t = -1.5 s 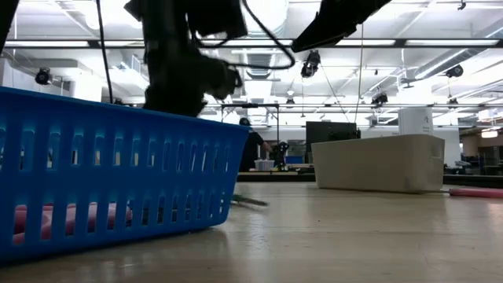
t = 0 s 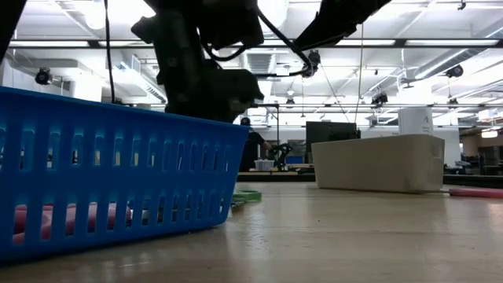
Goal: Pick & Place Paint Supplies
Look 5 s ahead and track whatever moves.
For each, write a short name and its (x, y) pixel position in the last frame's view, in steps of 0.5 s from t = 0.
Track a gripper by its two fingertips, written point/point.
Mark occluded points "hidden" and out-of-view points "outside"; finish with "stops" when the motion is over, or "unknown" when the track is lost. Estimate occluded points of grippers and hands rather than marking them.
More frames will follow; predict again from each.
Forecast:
green-handled scissors: (229, 200) (227, 200) (225, 200) (223, 200) (222, 199) (222, 192) (221, 190) (221, 196) stops
robot's left gripper: (215, 170)/(224, 167) (217, 187)/(225, 187) (217, 191)/(223, 191) (220, 191)/(220, 191) (221, 187)/(221, 187) (223, 163)/(224, 163) (223, 150)/(223, 150) (221, 173)/(221, 173) (223, 181)/(223, 181) (220, 183)/(224, 183) (223, 184)/(228, 185)

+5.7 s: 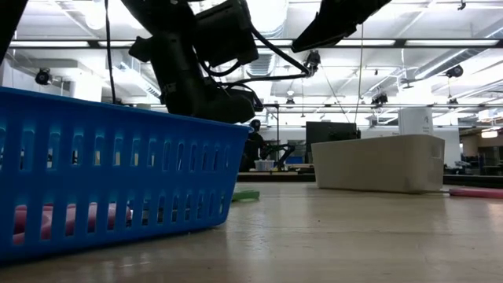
green-handled scissors: (219, 200) (219, 199) (224, 193) (227, 187) (223, 193) (219, 199) stops
robot's left gripper: (219, 196)/(220, 196) (222, 186)/(222, 186) (232, 170)/(232, 170) (239, 148)/(239, 148) (231, 169)/(231, 169) (228, 176)/(229, 176) (229, 159)/(233, 158) (228, 135)/(234, 131) (222, 152)/(230, 149) (240, 155)/(249, 150) (236, 170)/(253, 163)

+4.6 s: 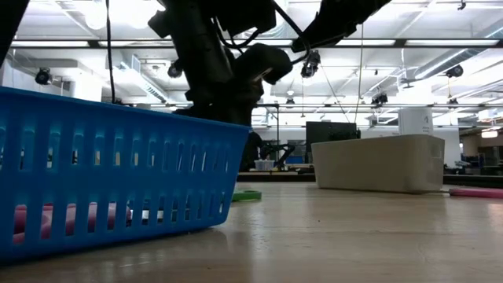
green-handled scissors: (220, 199) (221, 199) (222, 199) (218, 199) (203, 199) hidden hidden hidden hidden hidden hidden
robot's left gripper: (243, 152)/(252, 148) (235, 171)/(255, 162) (235, 190)/(251, 185) (231, 190)/(245, 186) (195, 184)/(208, 183) (176, 183)/(192, 184) (172, 182)/(190, 183) (178, 183)/(189, 183) (180, 182)/(186, 182) (180, 182)/(186, 182) (184, 172)/(189, 172)

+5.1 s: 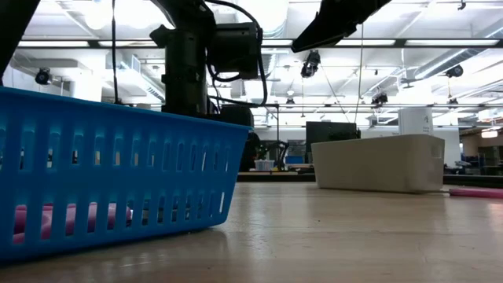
robot's left gripper: (184, 172)/(189, 172) (188, 179)/(193, 179) (188, 180)/(195, 180) (187, 181)/(200, 181) (206, 167)/(218, 166) (219, 167)/(227, 166) (224, 168)/(227, 168) (221, 182)/(223, 181) (203, 187)/(207, 186) (198, 187)/(207, 186) (202, 186)/(203, 186)

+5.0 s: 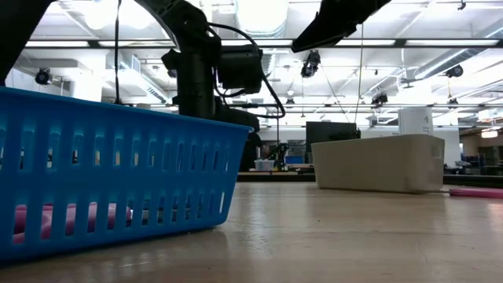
robot's left gripper: (202, 186)/(203, 186) (204, 182)/(205, 182) (209, 168)/(210, 168) (210, 171)/(211, 171) (224, 159)/(234, 157) (231, 164)/(241, 163) (225, 184)/(235, 184) (223, 188)/(224, 189) (225, 185)/(225, 185) (229, 171)/(230, 171) (215, 159)/(215, 159)

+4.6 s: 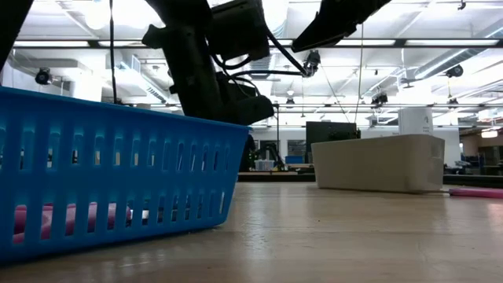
green-handled scissors: hidden hidden hidden (93, 61) (99, 108) (106, 155) (115, 191) (118, 206) stops
robot's left gripper: (230, 170)/(231, 170) (214, 151)/(215, 151) (201, 109)/(202, 108) (164, 51)/(165, 50) (170, 70)/(170, 69) (170, 138)/(171, 137) (173, 138)/(181, 133) (180, 107)/(189, 99) (168, 65)/(174, 60) (127, 102)/(132, 102) (114, 121)/(118, 119)

